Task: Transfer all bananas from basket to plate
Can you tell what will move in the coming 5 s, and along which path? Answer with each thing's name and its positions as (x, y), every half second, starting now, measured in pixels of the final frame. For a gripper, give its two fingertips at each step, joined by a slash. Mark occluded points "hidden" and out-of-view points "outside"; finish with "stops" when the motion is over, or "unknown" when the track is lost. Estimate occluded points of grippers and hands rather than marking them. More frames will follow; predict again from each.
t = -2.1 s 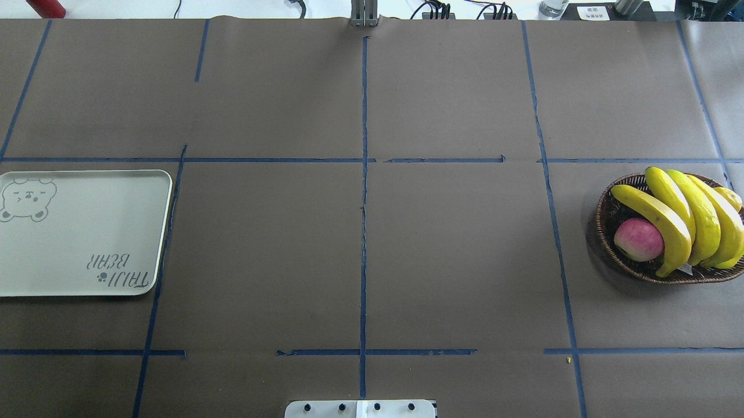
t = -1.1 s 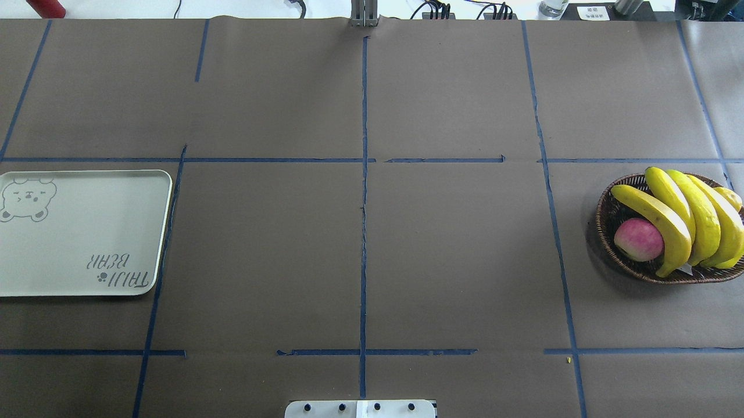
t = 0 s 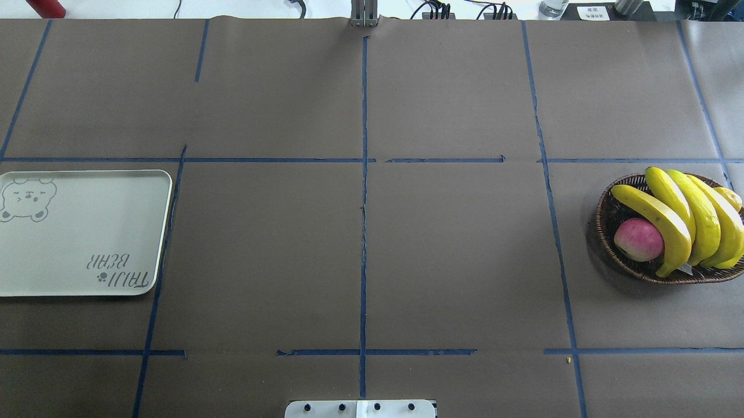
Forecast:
robot's right gripper: outside outside outside outside (713, 164)/outside (663, 195)/(703, 195) (649, 208)/(685, 207) (658, 221)/(693, 216) (662, 229)/(694, 224) (660, 233)/(692, 228) (659, 234)/(683, 230)

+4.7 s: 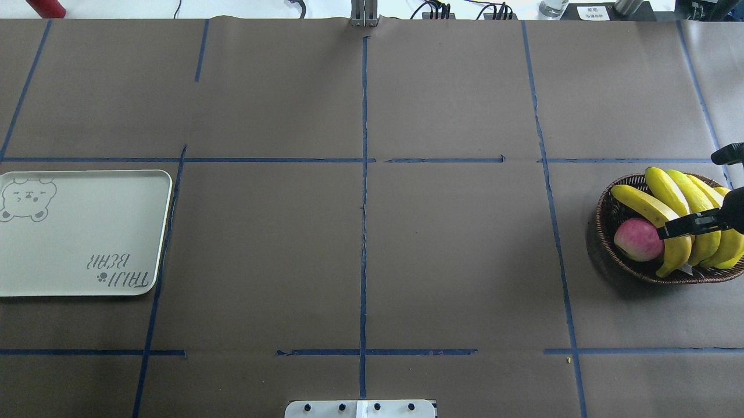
yellow banana: (663, 225) (659, 226) (641, 208) (621, 187) (557, 173) (473, 172) (402, 202) (379, 211) (370, 216) stops
robot's left gripper: outside outside outside outside outside (81, 127)/(116, 102) (230, 161)/(265, 125) (294, 189)/(331, 156) (331, 192)/(367, 157) (347, 204)/(383, 171) (364, 199)/(381, 183)
robot's right gripper: (659, 234)/(689, 229) (660, 233)/(677, 231) (662, 229)/(678, 226) (638, 200)/(653, 197) (552, 171)/(568, 173) (453, 181)/(470, 184) (395, 216)/(413, 218) (373, 225)/(391, 226) (367, 232)/(386, 232) stops

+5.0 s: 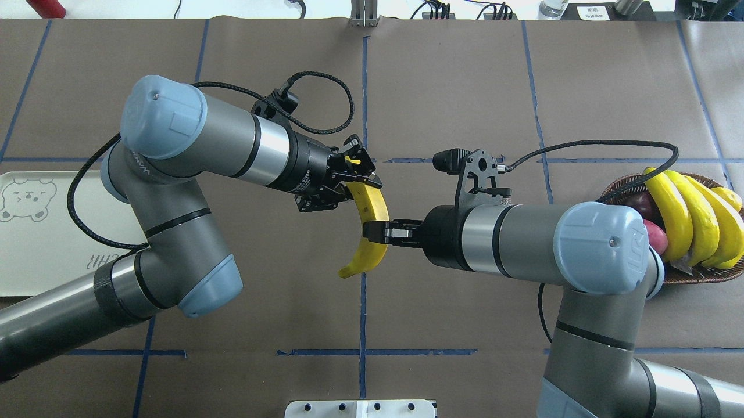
yellow banana: (370, 216) (369, 213) (269, 204) (156, 195) (77, 194) (53, 208) (29, 221) (19, 226) (19, 226) (19, 226) hidden
robot's left gripper: (364, 198)/(380, 183) (364, 192)/(377, 180) (325, 177)/(338, 166) (198, 153)/(212, 145) (64, 187)/(79, 183) (32, 212)/(48, 209) (29, 214)/(45, 211) (17, 211)/(41, 207) (10, 202)/(56, 195) (49, 176)/(93, 165) (154, 179)/(195, 158)
robot's right gripper: (367, 230)/(386, 231) (364, 230)/(398, 232) (365, 231)/(410, 234) (399, 237)/(446, 241) (440, 237)/(491, 239) (448, 233)/(499, 235) (447, 231)/(498, 234) (446, 231)/(497, 234) (470, 228)/(521, 230) (580, 225)/(630, 220) (654, 221)/(703, 215)

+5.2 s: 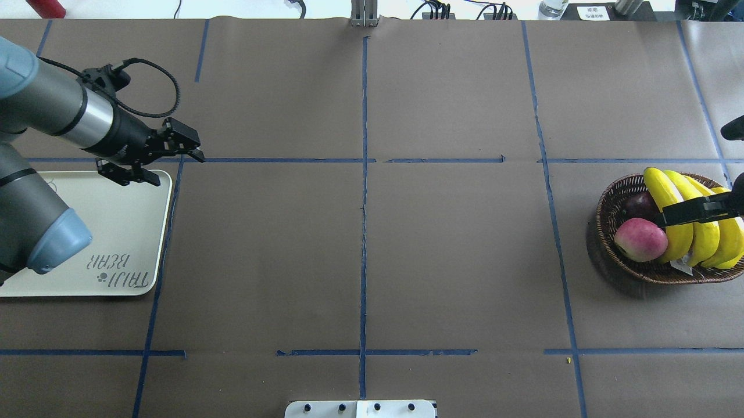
bright yellow banana: (701, 216) (701, 216) (701, 216) (701, 216) (701, 216) (701, 216) (701, 216) (702, 215) (704, 213) (707, 210) (698, 198)
robot's left gripper: (179, 185)/(219, 163) (208, 195)/(248, 172) stops
robot's right gripper: (666, 221)/(714, 215) (685, 226)/(731, 221) (700, 228)/(738, 223) (700, 227)/(730, 223) (697, 224)/(725, 220) (698, 224)/(724, 221) (697, 226)/(724, 223) (692, 223)/(718, 220) (691, 219)/(711, 217) (699, 217)/(715, 214) (740, 194)/outside

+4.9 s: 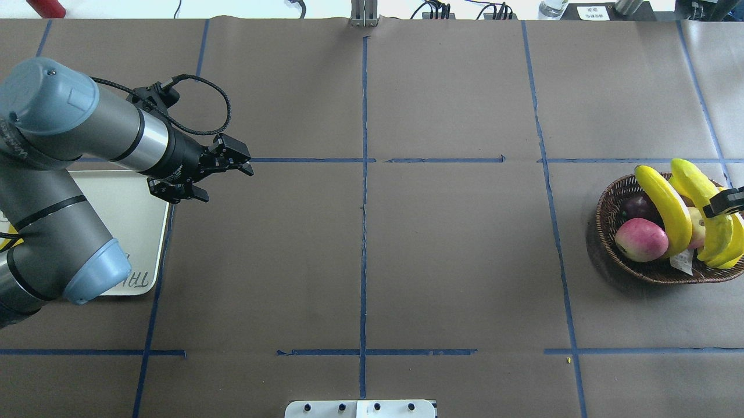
bright yellow banana: (709, 208) (662, 168) (548, 160) (435, 206) (384, 238) (377, 244) (378, 251) (375, 247) (297, 195) (186, 184) (130, 203)
robot's left gripper: (210, 196)/(251, 173) (220, 195)/(260, 171) (248, 185)/(284, 155) (276, 178)/(310, 142) (321, 198)/(357, 160) (348, 228)/(385, 193) (374, 232)/(391, 216) (368, 215)/(382, 201) (297, 175)/(311, 164) (158, 179)/(175, 173) (71, 212)/(89, 208)
robot's right gripper: (731, 200)/outside (701, 167)/(718, 165) (538, 158)/(555, 161) (428, 213)/(446, 213) (376, 258)/(395, 255) (372, 260)/(391, 256) (372, 261)/(391, 257) (363, 261)/(413, 252) (388, 268)/(441, 260) (444, 241)/(498, 240) (468, 230)/(524, 231)

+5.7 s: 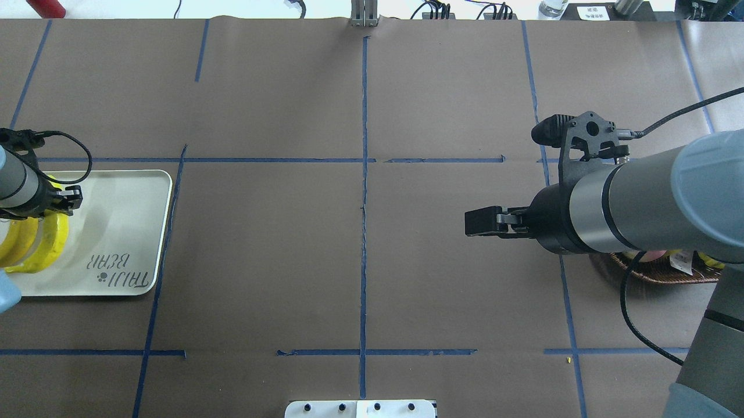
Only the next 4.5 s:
robot's left gripper: (49, 216)/(69, 212) (50, 207)/(97, 199) (108, 196)/(156, 183) (179, 215)/(226, 199) (208, 223)/(254, 206) (218, 230)/(264, 214) stops
robot's right gripper: (472, 229)/(528, 231) (500, 217)/(557, 218) (605, 192)/(662, 185) (725, 187)/outside outside outside outside (739, 223)/outside (724, 228)/outside (722, 228)/(739, 225)

